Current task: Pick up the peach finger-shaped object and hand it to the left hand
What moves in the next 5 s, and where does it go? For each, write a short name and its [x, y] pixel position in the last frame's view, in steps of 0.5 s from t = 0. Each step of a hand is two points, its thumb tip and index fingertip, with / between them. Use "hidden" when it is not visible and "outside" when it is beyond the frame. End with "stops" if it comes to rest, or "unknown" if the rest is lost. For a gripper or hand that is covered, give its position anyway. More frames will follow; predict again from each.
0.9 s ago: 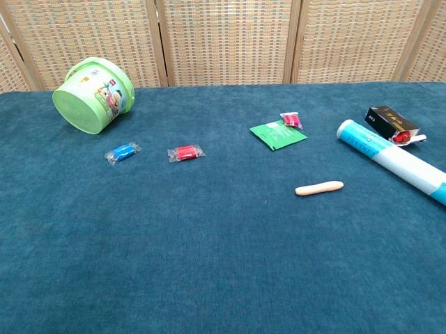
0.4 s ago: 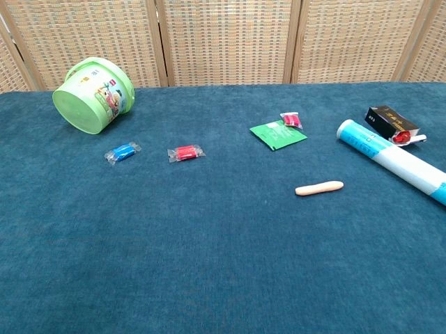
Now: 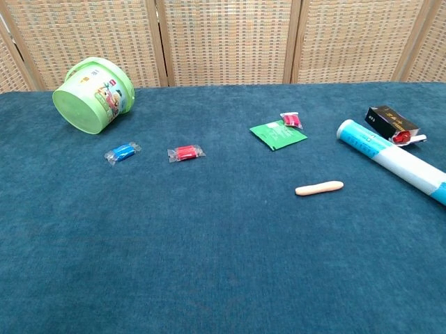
peach finger-shaped clay stick: [319, 188] [319, 188] [319, 188] [319, 188] [319, 188] [323, 190] [306, 163] [261, 109] [204, 123] [186, 131] [195, 133]
left robot hand: outside outside outside outside outside outside outside outside [31, 135]/[85, 58] [80, 131]/[119, 80] [131, 134]/[157, 104]
right robot hand: outside [364, 167]/[342, 141] [332, 178]/[317, 165] [329, 186]/[317, 174] [327, 191]/[318, 182] [327, 194]/[322, 186] [311, 167]/[307, 158] [268, 113]/[266, 106] [211, 127]/[209, 121] [192, 135]/[191, 128] [201, 136]/[200, 129]

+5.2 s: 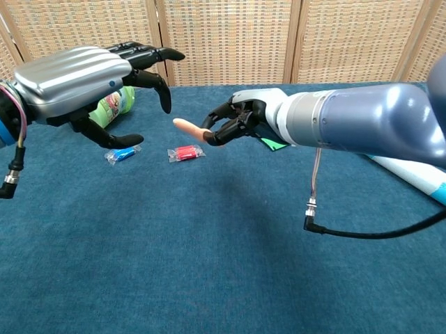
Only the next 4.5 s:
peach finger-shaped clay stick: [198, 133] [199, 136] [198, 136] [198, 135] [199, 136] [201, 136] [203, 136] [205, 130] [175, 105] [47, 41]
left robot hand: [142, 138]/[168, 111] [159, 143]/[181, 118] [173, 145]/[191, 124] [183, 142]/[196, 126] [185, 141]/[196, 126] [186, 141]/[196, 127] [190, 138]/[197, 129] [186, 128]/[192, 122] [143, 101]/[150, 95] [31, 40]/[40, 30]
right robot hand: [205, 135]/[203, 129] [206, 140]/[204, 132] [206, 139]/[203, 131] [206, 138]/[203, 131] [207, 139]/[205, 132] [209, 138]/[207, 132] [212, 136]/[210, 130] [225, 131]/[222, 127] [261, 124]/[257, 121] [316, 123]/[310, 122]

